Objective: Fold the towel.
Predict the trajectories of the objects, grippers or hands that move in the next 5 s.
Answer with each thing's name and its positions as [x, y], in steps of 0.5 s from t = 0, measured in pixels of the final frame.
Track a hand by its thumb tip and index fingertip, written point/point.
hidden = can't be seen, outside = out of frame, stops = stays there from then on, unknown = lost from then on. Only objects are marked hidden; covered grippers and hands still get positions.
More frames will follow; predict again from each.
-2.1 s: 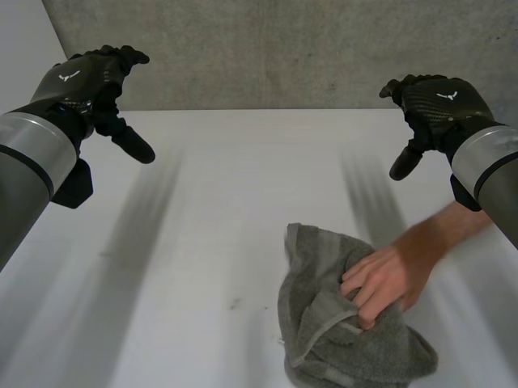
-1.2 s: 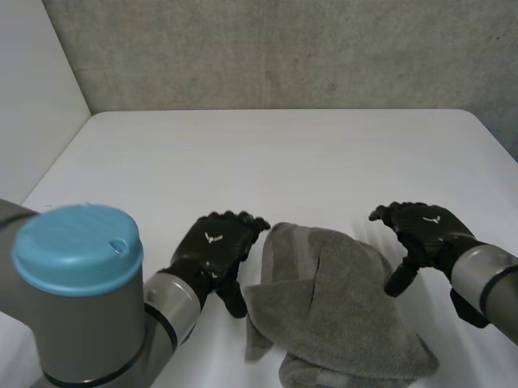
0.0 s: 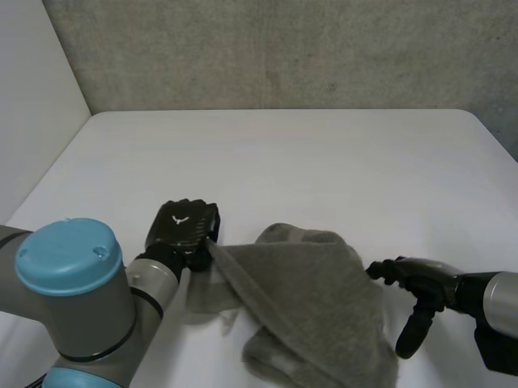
gray towel: [303, 305] [290, 269] [281, 178] [261, 207] [245, 216] [229, 200] [215, 177] [234, 182] [267, 206] [257, 229] [243, 229]
left robot hand: [204, 263]/[215, 241] [183, 225]/[193, 202] [170, 187]/[179, 163] [163, 202]/[172, 178] [150, 200]/[158, 176] [153, 161]/[164, 136] [165, 109]/[177, 81] [147, 108]/[160, 82] [138, 143]/[147, 122] [139, 175]/[147, 155] [121, 178]/[128, 160]
right robot hand: [402, 354]/[369, 273] [346, 242]/[337, 212] [350, 134]/[337, 107] [342, 170]/[326, 135] [345, 191]/[326, 139] [334, 230]/[316, 165] [317, 256]/[305, 195] [341, 180]/[326, 155] [357, 156]/[337, 137] [346, 214]/[326, 186] [355, 269]/[331, 218]

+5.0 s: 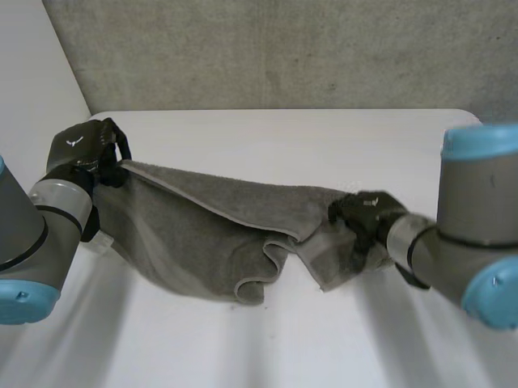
gray towel: [243, 229] [243, 234] [243, 234] [243, 227] [251, 211] [267, 205] [275, 212] [282, 218] [289, 203] [297, 188] [279, 237]
left robot hand: [121, 178]/[128, 160] [121, 188]/[126, 171] [124, 192]/[129, 174] [122, 188]/[128, 170] [112, 166]/[119, 147] [115, 158]/[124, 138] [149, 194]/[158, 175] [183, 230]/[192, 212] [161, 208]/[170, 189] [138, 185]/[147, 166] [127, 206]/[135, 184]
right robot hand: [355, 269]/[331, 218] [342, 289]/[321, 238] [338, 285]/[318, 238] [353, 230]/[335, 198] [402, 167]/[381, 140] [438, 166]/[408, 141] [412, 202]/[387, 181] [386, 238]/[367, 221] [407, 195]/[388, 172] [427, 153]/[409, 123] [424, 205]/[398, 183]

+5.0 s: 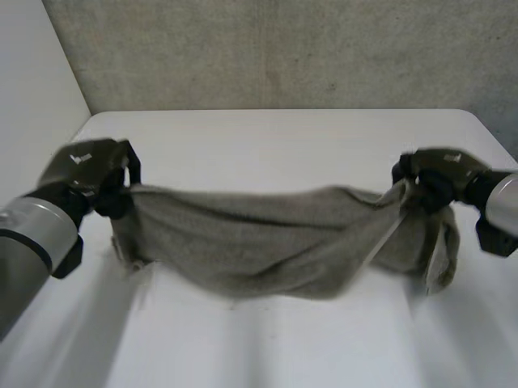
gray towel: [279, 237] [274, 262] [270, 177] [265, 92] [260, 83] [253, 190] [261, 192] [259, 202] [257, 212] [256, 222] [257, 223]
left robot hand: [127, 206]/[135, 184] [143, 235]/[151, 215] outside outside outside [151, 244]/[160, 227] [151, 257]/[159, 235] [142, 239]/[151, 218] [134, 221]/[142, 201] [125, 204]/[134, 183] [134, 192]/[140, 140]
right robot hand: [424, 205]/[398, 183] [389, 238]/[366, 215] outside outside outside [392, 232]/[375, 210] [426, 223]/[411, 201] [410, 212]/[391, 188] [393, 200]/[372, 174] [377, 188]/[352, 161] [390, 189]/[366, 143]

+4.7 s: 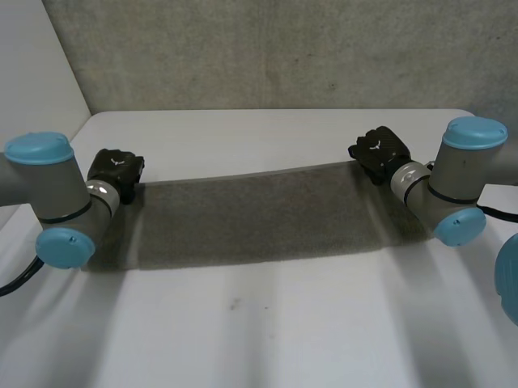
gray towel: [257, 218] [257, 226] [255, 226] [278, 227] [331, 239] [318, 242] [287, 242] [287, 242] [287, 241] [277, 238] [252, 241]
left robot hand: [129, 200]/[138, 181] [137, 187]/[142, 113] [145, 220]/[146, 144] [147, 230]/[148, 154] [147, 231]/[147, 154] [150, 233]/[151, 156] [153, 235]/[155, 158] [228, 253]/[244, 173] [242, 259]/[252, 186] [196, 242]/[187, 167] [173, 229]/[166, 146]
right robot hand: [376, 183]/[353, 156] [400, 193]/[376, 134] [411, 237]/[394, 204] [449, 245]/[433, 217] [490, 213]/[469, 179] [437, 230]/[409, 184] [360, 263]/[325, 203] [379, 294]/[348, 233] [377, 285]/[351, 238] [351, 265]/[323, 226] [279, 254]/[241, 204]

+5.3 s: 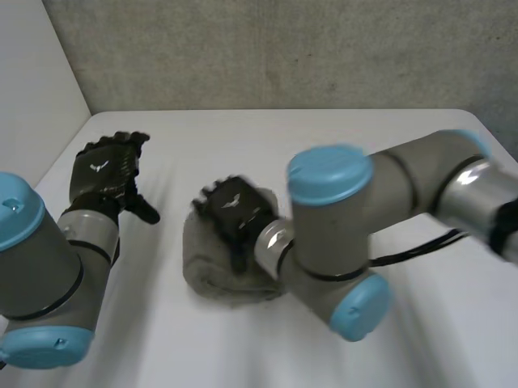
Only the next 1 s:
left robot hand: [156, 220]/[148, 137] [205, 238]/[208, 157] [208, 296]/[213, 222]
right robot hand: [239, 269]/[196, 205] [278, 263]/[256, 194] [276, 279]/[265, 219]

